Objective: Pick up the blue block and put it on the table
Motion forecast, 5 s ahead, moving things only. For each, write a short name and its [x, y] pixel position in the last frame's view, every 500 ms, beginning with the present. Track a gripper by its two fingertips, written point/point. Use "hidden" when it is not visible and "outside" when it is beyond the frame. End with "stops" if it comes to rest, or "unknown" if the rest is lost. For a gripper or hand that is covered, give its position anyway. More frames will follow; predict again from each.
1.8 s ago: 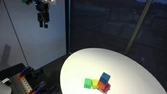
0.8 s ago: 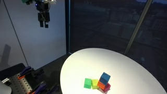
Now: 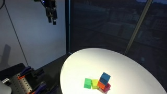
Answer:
gripper: [55, 25]/[51, 23] [62, 24]/[58, 21] [68, 25]/[64, 22] [74, 28]/[71, 24] [79, 31]/[76, 27] [84, 36]/[81, 31] [87, 42]/[84, 36] [87, 46]/[84, 41] [87, 47]/[84, 41] [86, 47]/[84, 42] [88, 48]/[85, 42]

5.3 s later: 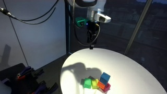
gripper: [91, 49]/[88, 43] [97, 52]/[93, 45] [104, 54]/[97, 47] [108, 56]/[100, 50] [109, 61]/[101, 54] [110, 65]/[102, 57] [109, 66]/[101, 58] [109, 66]/[101, 58] [109, 67]/[101, 59] [111, 70]/[102, 61] [110, 74]/[102, 65]

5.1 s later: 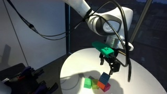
gripper: [110, 74]/[102, 65] [110, 76]/[102, 67] [111, 78]/[103, 69] [110, 80]/[102, 70] [111, 80]/[102, 71] [112, 81]/[102, 72] [112, 81]/[102, 72] [111, 81]/[102, 72] [111, 80]/[101, 72] [111, 80]/[101, 72] [109, 81]/[100, 73]

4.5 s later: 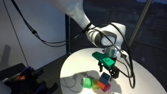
blue block: [105, 79] [104, 79] [104, 79] [106, 81] [107, 79] [109, 73] [106, 66] [99, 62] [93, 61] [89, 62] [87, 64]
gripper: [111, 80]/[101, 72] [110, 81]/[100, 73] [108, 81]/[101, 75] [106, 80]/[103, 78] [106, 77]/[105, 76] [108, 71]/[107, 70] [105, 64]/[104, 64] [98, 60]/[98, 60] [92, 59]/[92, 59] [87, 61]/[87, 60] [85, 62]/[85, 62]

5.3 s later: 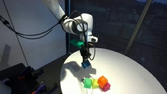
blue block: [86, 64] [86, 64] [86, 64] [85, 64] [83, 63] [83, 64] [82, 65] [80, 67] [74, 74] [73, 75] [73, 75]
gripper: [85, 62]/[84, 62] [84, 63]/[84, 62] [84, 63]/[84, 62] [84, 62]/[83, 62] [82, 61]/[82, 61] [82, 62]/[81, 62] [81, 64]/[81, 63] [81, 64]/[80, 64] [83, 65]/[79, 62] [84, 64]/[78, 61] [83, 63]/[77, 59]

